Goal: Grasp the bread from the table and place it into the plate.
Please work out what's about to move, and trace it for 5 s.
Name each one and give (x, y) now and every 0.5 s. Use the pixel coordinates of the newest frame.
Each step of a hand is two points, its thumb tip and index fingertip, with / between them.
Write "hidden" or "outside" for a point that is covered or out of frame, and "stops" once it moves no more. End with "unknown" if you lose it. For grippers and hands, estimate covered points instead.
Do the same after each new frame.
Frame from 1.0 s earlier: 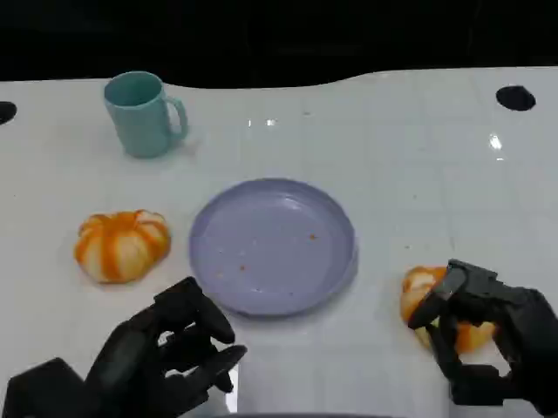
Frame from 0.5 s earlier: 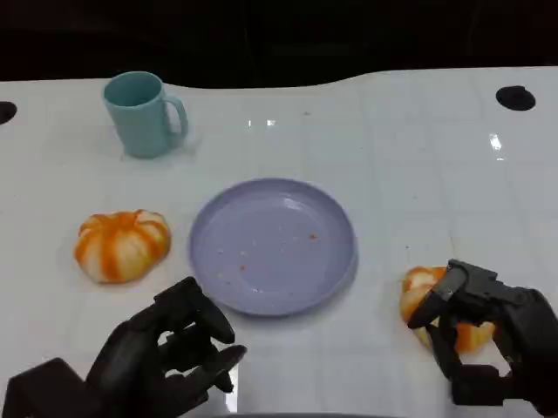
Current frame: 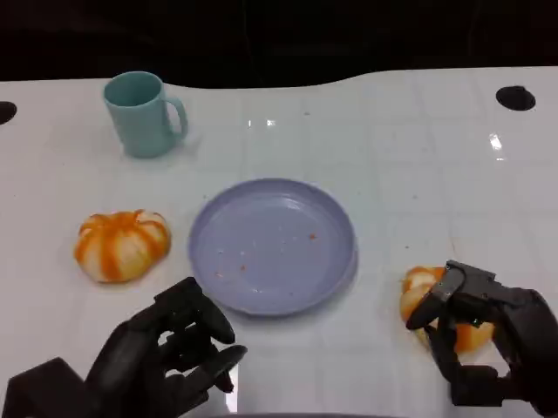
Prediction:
round orange-striped bread: (450, 309) (450, 309) (450, 309) (450, 309) (450, 309) (450, 309) (445, 304) (441, 297) (439, 279) (437, 256) (393, 232)
left robot hand: (245, 349)/(232, 341) (246, 349)/(233, 341) (248, 350)/(235, 342) (253, 350)/(239, 343) (255, 349)/(241, 342) (259, 352)/(245, 344) (259, 355)/(245, 347) stops
right robot hand: (428, 327)/(408, 327) (421, 329)/(394, 303) (448, 352)/(405, 278) (467, 367)/(411, 266) (464, 368)/(412, 273) (463, 366)/(413, 281) (456, 348)/(407, 276) (448, 330)/(404, 273) (441, 312)/(406, 262) (434, 293)/(410, 244) (390, 273)/(369, 222)

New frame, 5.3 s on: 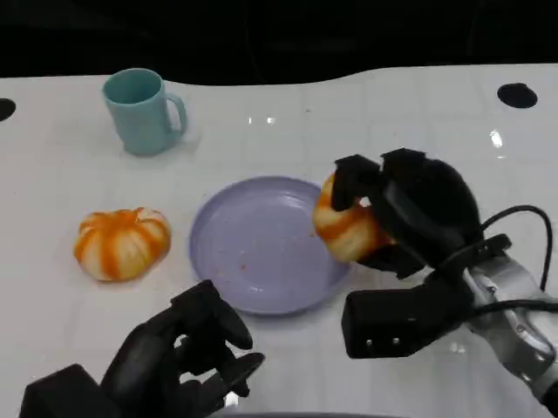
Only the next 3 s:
round orange-striped bread: (360, 219) (318, 217) (281, 230) (267, 247) (255, 261) stops
right robot hand: (358, 260)/(338, 208) (320, 259)/(296, 205) (302, 265)/(259, 201) (319, 284)/(278, 207) (343, 303)/(305, 225) (391, 329)/(361, 297) (424, 356)/(402, 361)

